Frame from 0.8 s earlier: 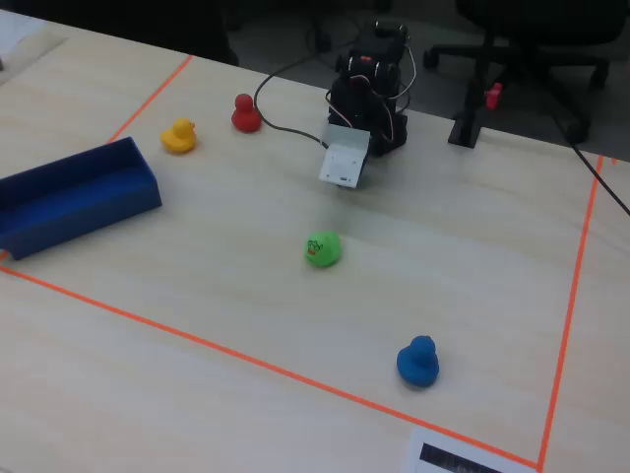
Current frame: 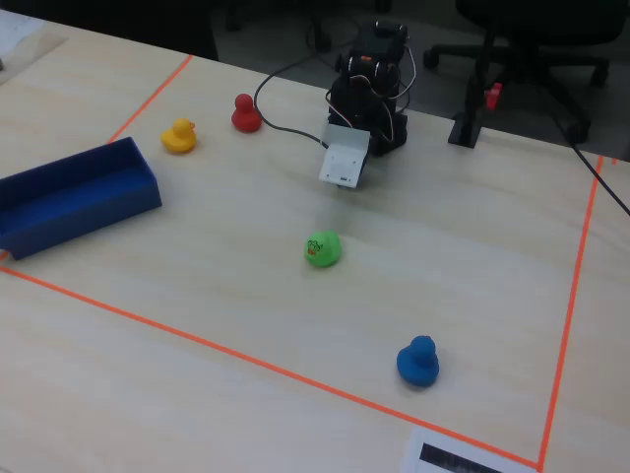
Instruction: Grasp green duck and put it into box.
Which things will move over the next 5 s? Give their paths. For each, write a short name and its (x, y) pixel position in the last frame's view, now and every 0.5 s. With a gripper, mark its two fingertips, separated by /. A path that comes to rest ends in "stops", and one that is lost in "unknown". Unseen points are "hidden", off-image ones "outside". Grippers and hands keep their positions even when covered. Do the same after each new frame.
green duck: (323, 248) (323, 248) (323, 248) (323, 248) (323, 248) (323, 248) (323, 248) (323, 248) (322, 248) (308, 246) (249, 214)
gripper: (342, 189)/(342, 189) (342, 189)/(342, 189) (342, 189)/(342, 189) (342, 189)/(342, 189) (334, 193)/(334, 193) (338, 219)/(338, 219) (306, 231)/(362, 246) (295, 252)/(350, 268) (289, 245)/(339, 263) (295, 252)/(313, 258) (270, 231)/(276, 234)

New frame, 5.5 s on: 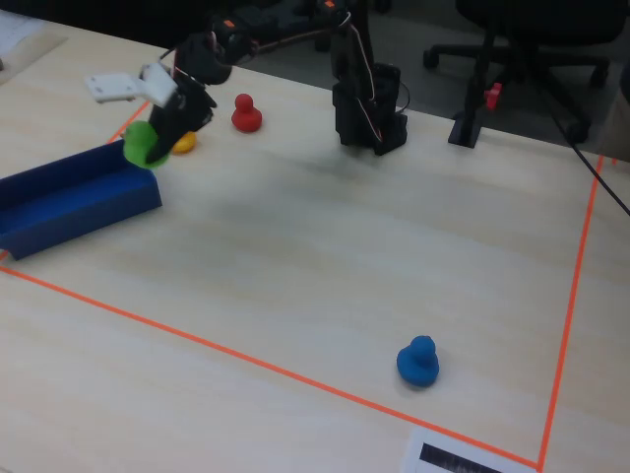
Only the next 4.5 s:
green duck: (144, 144) (77, 127) (73, 163) (67, 180) (53, 189) (47, 192) stops
gripper: (143, 159)/(146, 163) (63, 139)/(63, 142) (64, 170)/(64, 174) (76, 185)/(78, 195) (73, 134)/(70, 154) (254, 159)/(254, 159) (341, 194)/(341, 194) (342, 189)/(342, 189) (341, 190)/(350, 192) unknown

